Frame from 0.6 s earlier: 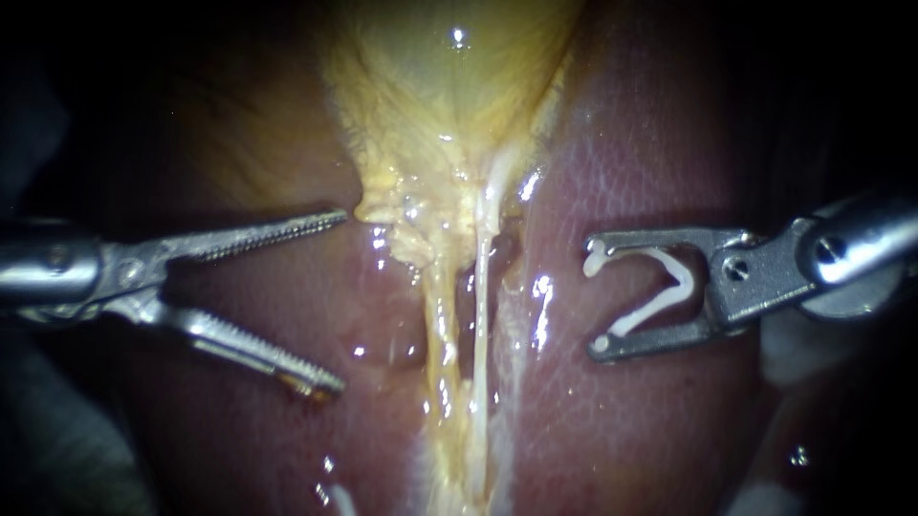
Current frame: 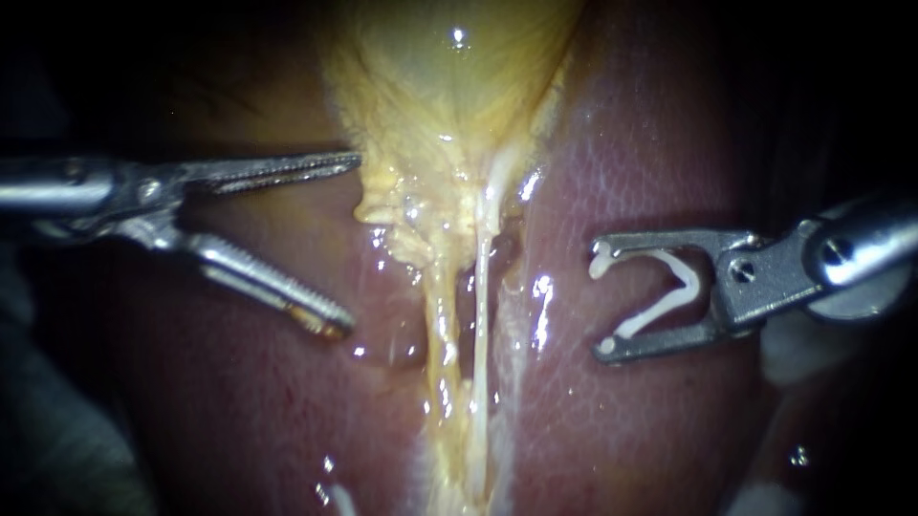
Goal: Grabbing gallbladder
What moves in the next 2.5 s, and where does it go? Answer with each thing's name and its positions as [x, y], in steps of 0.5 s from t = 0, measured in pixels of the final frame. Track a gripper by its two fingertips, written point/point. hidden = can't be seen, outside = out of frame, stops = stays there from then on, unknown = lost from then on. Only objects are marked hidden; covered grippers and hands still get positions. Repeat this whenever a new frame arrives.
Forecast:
left gripper: [360, 159]/[351, 328] [410, 173]/[404, 295] [421, 205]/[420, 246] [422, 205]/[419, 221] [408, 175]/[402, 195] [366, 130]/[359, 153]

